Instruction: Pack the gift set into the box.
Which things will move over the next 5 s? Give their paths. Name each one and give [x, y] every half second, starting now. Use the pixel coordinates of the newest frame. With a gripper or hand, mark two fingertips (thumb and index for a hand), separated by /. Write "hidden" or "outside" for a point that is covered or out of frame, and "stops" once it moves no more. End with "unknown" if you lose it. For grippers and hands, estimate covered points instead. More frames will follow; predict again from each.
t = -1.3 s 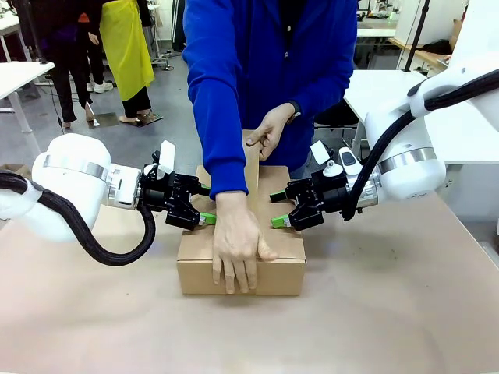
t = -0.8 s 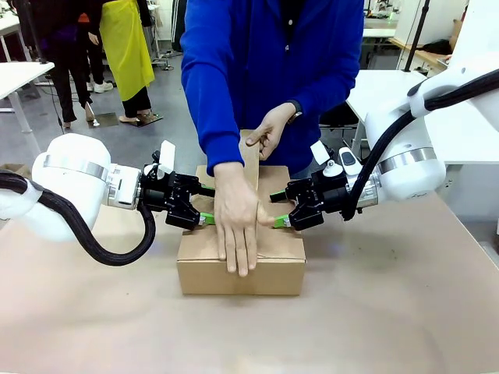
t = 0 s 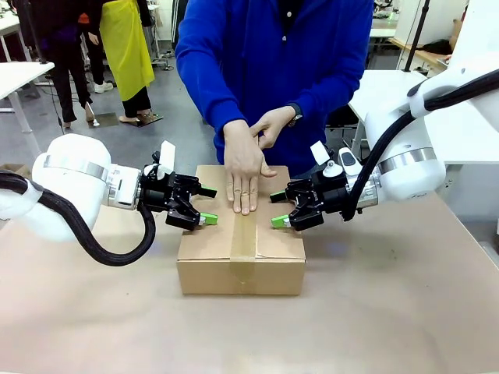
brown packing tape roll: [249, 147] hidden hidden hidden [278, 157] [288, 162] [294, 170] hidden hidden hidden hidden
hand on the left: [277, 173]/[253, 210] [281, 173]/[253, 208] [278, 174]/[253, 208] [279, 169]/[254, 199] [271, 163]/[256, 180] [251, 165]/[242, 176] [232, 168]/[225, 182] outside outside [210, 170]/[203, 181] [221, 169]/[214, 181]
hand on the right: [247, 139]/[256, 149] [253, 139]/[258, 148] [249, 145]/[254, 157] [251, 157]/[257, 168] [261, 155]/[270, 166] [282, 163]/[292, 169] [291, 172]/[299, 178] [293, 176]/[301, 181] [297, 178]/[305, 180] [294, 178]/[302, 182] [306, 178]/[313, 182]
robot's left gripper: [216, 221]/[216, 194] [216, 221]/[216, 194] [216, 221]/[216, 194] [216, 221]/[216, 194] [216, 221]/[216, 194] [216, 221]/[216, 194] [216, 220]/[216, 194] [216, 220]/[216, 194] [171, 201]/[172, 172] [116, 199]/[118, 167] [134, 201]/[136, 169]
robot's right gripper: [271, 201]/[272, 222] [271, 201]/[272, 222] [271, 201]/[272, 222] [271, 201]/[272, 222] [271, 201]/[272, 222] [271, 201]/[272, 222] [271, 201]/[272, 222] [271, 201]/[272, 222] [336, 166]/[339, 191] [418, 191]/[415, 210] [405, 177]/[404, 200]

